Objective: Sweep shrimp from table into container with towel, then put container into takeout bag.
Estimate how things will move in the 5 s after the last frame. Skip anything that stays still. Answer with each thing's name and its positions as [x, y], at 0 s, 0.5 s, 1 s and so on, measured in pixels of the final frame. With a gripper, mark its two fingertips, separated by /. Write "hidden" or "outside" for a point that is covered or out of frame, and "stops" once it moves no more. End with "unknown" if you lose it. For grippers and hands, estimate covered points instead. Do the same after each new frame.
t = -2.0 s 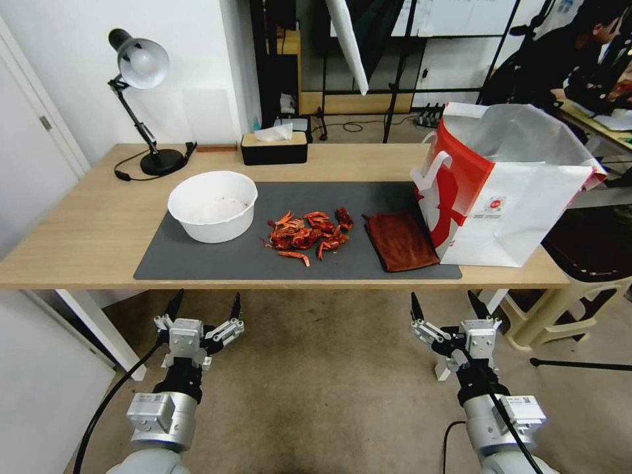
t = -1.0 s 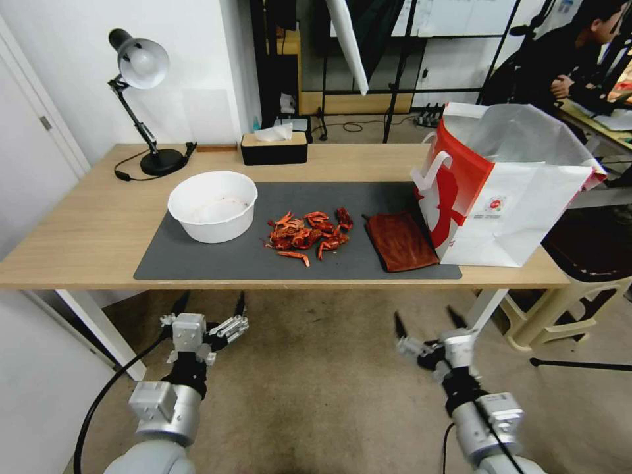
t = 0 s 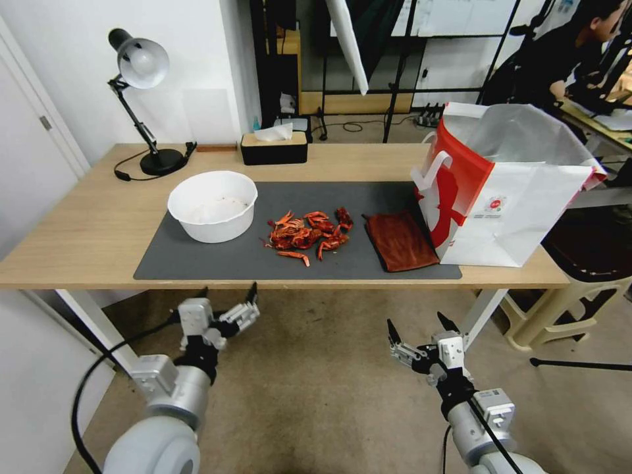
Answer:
white plastic bowl: [213, 205] [213, 205] [213, 205] [213, 205] [213, 205] [213, 205] [213, 205] [214, 204] [217, 200] [219, 213] [253, 260]
robot's left gripper: [205, 288]/[251, 282] [185, 235]/[231, 236] [195, 191]/[235, 212] [200, 192]/[221, 231] [213, 200]/[217, 240] [217, 199]/[210, 237] [219, 206]/[208, 238] [215, 226]/[210, 237] [207, 237]/[207, 237] [202, 247]/[201, 247] [232, 312]/[232, 312]
robot's right gripper: [438, 314]/[390, 321] [437, 311]/[389, 318] [436, 313]/[389, 320] [419, 313]/[373, 321] [420, 316]/[375, 325] [425, 317]/[380, 325] [426, 318]/[381, 325] [427, 319]/[382, 326] [426, 321]/[380, 328] stops

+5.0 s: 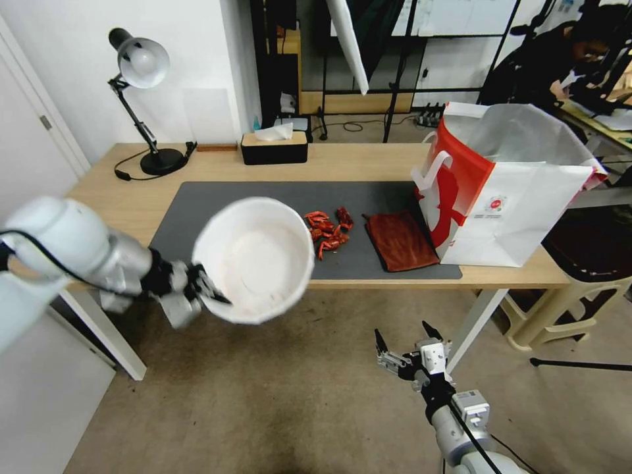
white plastic bowl: [253, 260] [275, 362] [267, 373] [276, 346] [285, 323] [304, 325] [314, 317] [311, 320] stops
robot's left gripper: [232, 312]/[232, 312] [238, 392]/[238, 392] [233, 420]/[233, 420] [236, 395]/[235, 395] [254, 359]/[253, 359] [269, 350]/[269, 350] [279, 340]/[279, 340] [276, 344]/[276, 344] stops
robot's right gripper: [424, 323]/[378, 331] [431, 321]/[384, 329] [433, 320]/[386, 327] [437, 320]/[389, 327] [445, 316]/[396, 321] [442, 280]/[394, 283] [443, 256]/[398, 257] [437, 237]/[395, 239] [424, 230]/[383, 231] [426, 237]/[386, 236] [420, 243]/[385, 240]

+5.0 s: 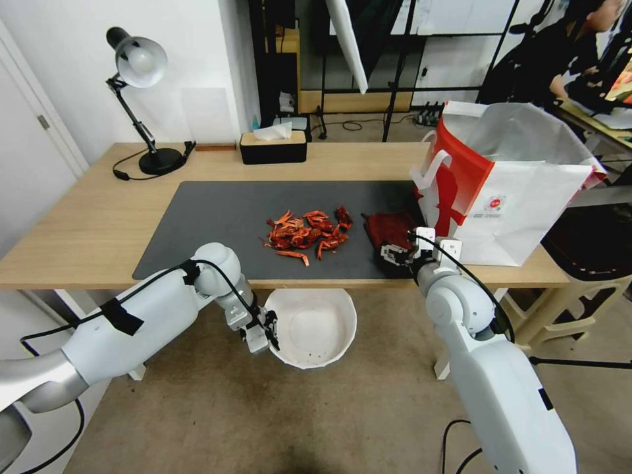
white plastic bowl: [309, 322] [310, 323] [309, 324] [305, 323] [305, 321] [303, 320] [300, 318] [299, 316] stops
reddish-brown towel: [400, 242] [398, 241] [395, 230] [387, 196] [376, 195] [365, 201] [355, 210] [346, 220] [339, 231] [334, 241] [332, 251]
pile of red shrimp: [308, 233] [308, 233] [308, 233] [308, 233] [308, 233] [308, 233] [307, 234] [305, 236] [302, 240] [300, 245] [297, 250]
robot's left gripper: [276, 347]/[276, 347] [278, 348]/[277, 348] [278, 350]/[277, 350] [274, 349]/[274, 349] [274, 349]/[274, 349] [274, 348]/[274, 348] [271, 346]/[271, 346] [271, 345]/[271, 345] [271, 340]/[270, 340] stops
robot's right gripper: [420, 243]/[385, 240] [410, 248]/[396, 246] [401, 235]/[399, 235] [400, 193]/[398, 193] [387, 193]/[386, 193] [380, 197]/[379, 198] [368, 208]/[368, 208] [356, 227]/[356, 227] [348, 242]/[347, 243] [345, 253]/[344, 253] [343, 260]/[343, 260]

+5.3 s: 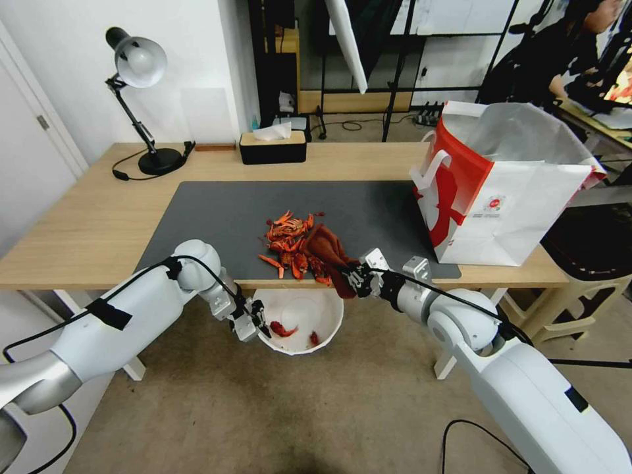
white plastic bowl: [297, 311] [297, 310] [294, 310] [292, 309] [291, 309] [290, 309] [283, 309] [277, 309] stops
reddish-brown towel: [331, 257] [329, 265] [328, 273] [327, 282] [329, 257] [331, 231] [344, 205] [340, 202] [322, 209] [304, 217] [292, 228]
pile of red shrimp: [295, 253] [292, 260] [288, 268] [288, 272] [287, 275] [285, 277] [284, 277] [282, 277] [280, 277] [278, 280] [274, 285]
robot's left gripper: [268, 336]/[268, 336] [268, 335]/[267, 335] [265, 334]/[264, 335] [264, 333]/[264, 333] [264, 333]/[264, 333] [262, 334]/[262, 334] [255, 335]/[255, 335] [248, 335]/[248, 335] stops
robot's right gripper: [341, 264]/[340, 265] [340, 271]/[339, 272] [339, 278]/[338, 279] [339, 289]/[338, 290] [341, 298]/[340, 299] [344, 246]/[343, 247] [364, 194]/[363, 194] [354, 207]/[353, 207] [330, 217]/[329, 217] [312, 225]/[311, 226] [303, 236]/[303, 237]

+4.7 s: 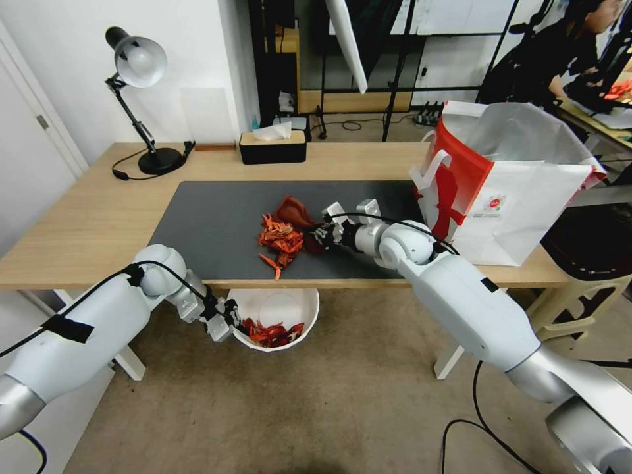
white plastic bowl: [273, 308] [272, 308] [268, 307] [258, 308] [254, 308] [253, 308] [251, 308] [249, 309] [246, 310] [242, 311] [237, 310]
reddish-brown towel: [297, 221] [288, 233] [281, 242] [277, 248] [275, 255] [275, 264] [270, 275] [268, 250] [268, 202] [273, 205] [253, 228]
pile of red shrimp: [276, 281] [272, 287] [265, 294] [258, 301] [255, 306] [253, 315] [251, 322] [249, 324] [248, 325] [244, 326] [239, 325]
robot's left gripper: [246, 334]/[246, 334] [244, 332]/[244, 333] [240, 332]/[240, 332] [233, 334]/[233, 334] [228, 335]/[228, 335] [227, 336]/[227, 336] [226, 336]/[226, 336] [225, 338]/[225, 339] [223, 341]/[223, 342] [219, 344]/[219, 344] [214, 341]/[214, 342]
robot's right gripper: [307, 228]/[307, 229] [301, 241]/[300, 242] [293, 249]/[292, 250] [290, 254]/[290, 255] [289, 262]/[289, 263] [289, 268]/[288, 269] [287, 278]/[286, 279] [278, 265]/[277, 266] [281, 205]/[280, 206] [284, 204]/[283, 205] [266, 230]/[265, 230]

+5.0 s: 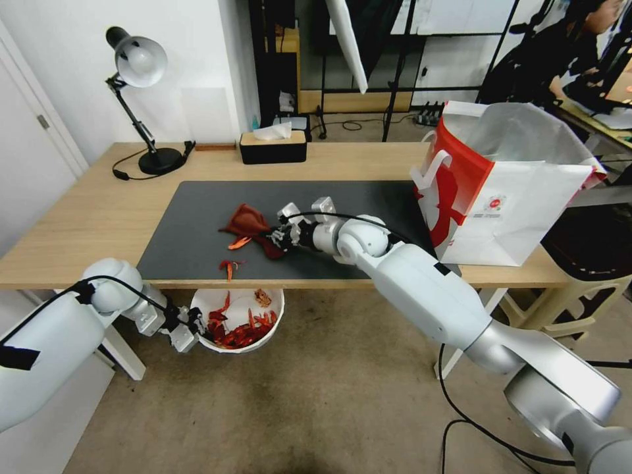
white plastic bowl: [237, 310] [236, 309] [232, 308] [228, 308] [230, 310] [232, 312] [235, 315] [236, 320] [237, 329] [244, 358] [264, 374]
reddish-brown towel: [253, 228] [238, 249] [228, 270] [226, 270] [252, 233] [310, 212] [343, 229] [363, 239] stops
pile of red shrimp: [239, 325] [237, 325] [234, 325] [232, 326] [234, 327] [236, 330] [238, 332] [239, 338] [240, 348] [247, 377] [269, 395]
robot's left gripper: [214, 341]/[214, 342] [211, 339]/[211, 339] [208, 339]/[208, 340] [207, 340]/[206, 340] [207, 342]/[207, 343] [212, 349]/[212, 349] [213, 349]/[213, 349] [213, 353]/[213, 353] [213, 367]/[213, 367] [216, 393]/[216, 393] [228, 414]/[228, 414]
robot's right gripper: [266, 230]/[265, 230] [249, 255]/[249, 256] [243, 276]/[243, 277] [241, 288]/[240, 289] [261, 229]/[261, 229] [360, 205]/[359, 205] [377, 223]/[370, 222] [392, 228]/[365, 224] [406, 228]/[366, 231] [442, 261]/[397, 264] [441, 271]/[397, 275]

